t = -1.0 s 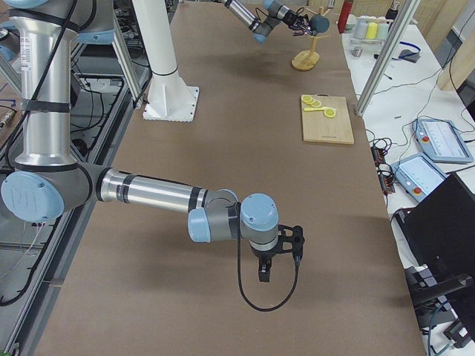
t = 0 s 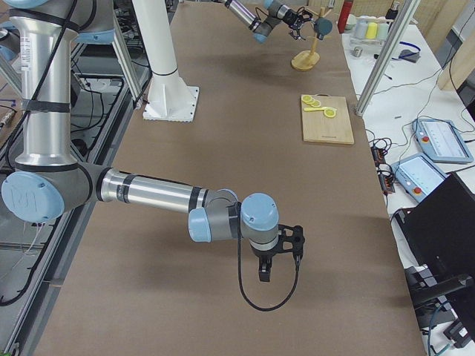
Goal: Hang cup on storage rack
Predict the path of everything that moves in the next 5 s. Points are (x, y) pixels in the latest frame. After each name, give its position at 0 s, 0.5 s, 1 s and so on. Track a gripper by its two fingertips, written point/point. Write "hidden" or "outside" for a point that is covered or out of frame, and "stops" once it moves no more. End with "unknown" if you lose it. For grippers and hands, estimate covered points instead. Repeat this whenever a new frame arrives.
robot's left gripper: (305, 42)/(315, 27) (303, 35)/(313, 20) (295, 26)/(304, 11) (284, 23)/(288, 10) (282, 21)/(278, 17) (288, 13)/(282, 18) outside/(288, 8) outside outside outside outside/(262, 2)

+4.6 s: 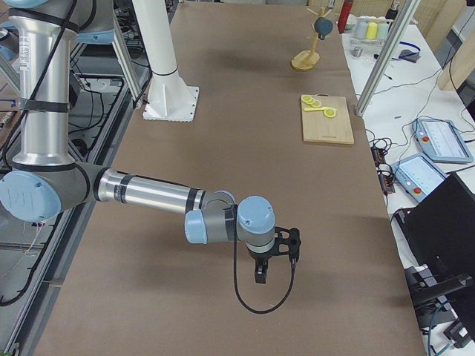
robot's left gripper: outside outside/(260, 2) outside/(257, 3) stops
robot's right gripper: (265, 249)/(263, 277) (264, 249)/(262, 277) (261, 252)/(259, 280) (256, 257)/(253, 284) (255, 253)/(252, 281) (253, 253)/(251, 280) (246, 248)/(243, 275) (243, 248)/(239, 275) (243, 245)/(240, 271) stops

